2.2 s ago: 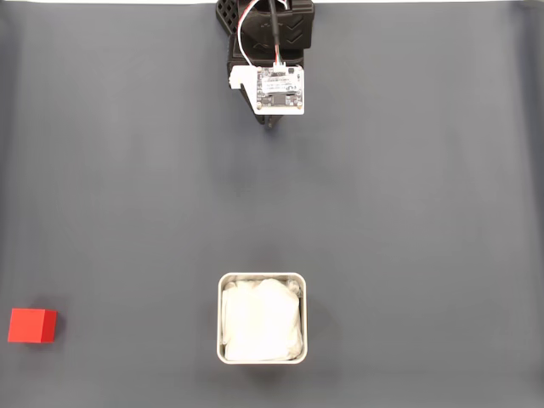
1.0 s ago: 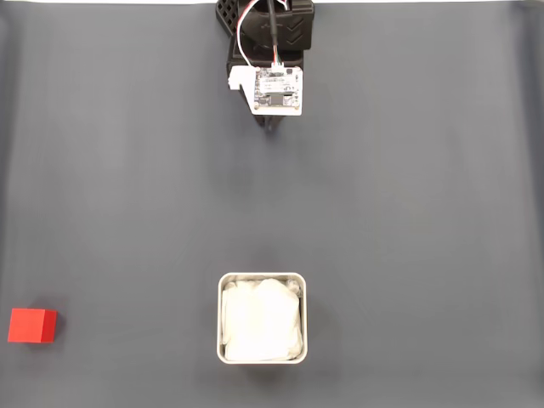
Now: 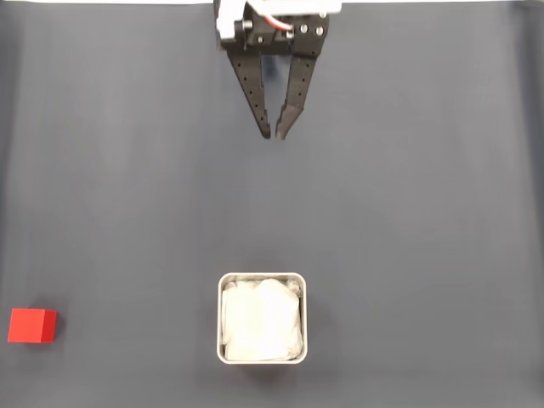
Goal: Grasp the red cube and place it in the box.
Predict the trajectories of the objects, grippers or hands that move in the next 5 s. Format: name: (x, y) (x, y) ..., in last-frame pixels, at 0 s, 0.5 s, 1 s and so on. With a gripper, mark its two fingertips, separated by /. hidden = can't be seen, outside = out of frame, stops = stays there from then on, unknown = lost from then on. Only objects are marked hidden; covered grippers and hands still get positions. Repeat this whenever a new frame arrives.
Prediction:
black robot gripper: (268, 138)/(280, 139) (220, 154)/(231, 158) (173, 170)/(182, 176) (135, 195)/(144, 202) (105, 222)/(121, 235) (78, 246)/(110, 272) (64, 265)/(113, 299) (45, 277)/(106, 316) (32, 285)/(101, 326) (23, 294)/(99, 335) (18, 294)/(98, 336)

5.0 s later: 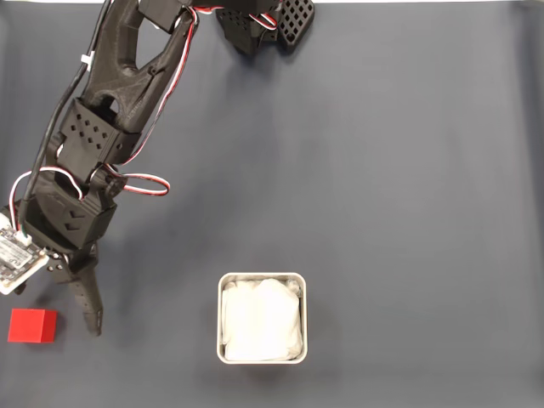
red cube: (32, 326) (32, 326) (32, 326) (34, 329) (38, 333) (41, 335) (40, 335) (40, 335) (39, 334) (39, 332) (45, 334)
black robot gripper: (18, 294)/(98, 336) (18, 300)/(94, 344) (5, 314)/(82, 359) (10, 317)/(94, 361) (15, 320)/(104, 364) (18, 325)/(101, 370) (17, 332)/(80, 374) (17, 332)/(62, 369) (18, 330)/(57, 360) (19, 327)/(54, 353) (26, 330)/(63, 357)

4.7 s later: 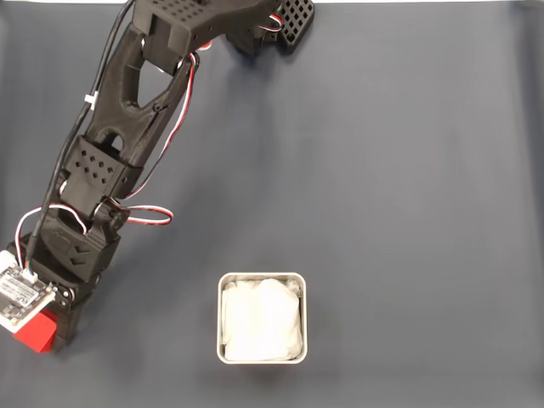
red cube: (39, 330) (48, 337) (92, 333) (152, 320) (199, 313) (238, 311) (262, 311) stops
black robot gripper: (20, 326)/(55, 351) (30, 332)/(69, 360) (72, 333)/(116, 355) (131, 326)/(178, 343) (176, 322)/(224, 334) (215, 321)/(262, 329) (239, 322)/(286, 328) (241, 325)/(286, 331) (241, 325)/(286, 331) (241, 324)/(294, 327) (242, 323)/(330, 314)

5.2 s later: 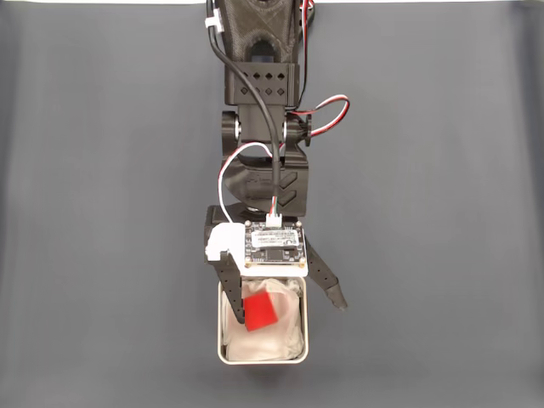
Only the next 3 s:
black robot gripper: (242, 323)/(345, 309) (241, 324)/(344, 309) (238, 324)/(342, 311) (236, 315)/(263, 315) (262, 212)/(274, 217) (262, 156)/(269, 158) (258, 124)/(265, 127)

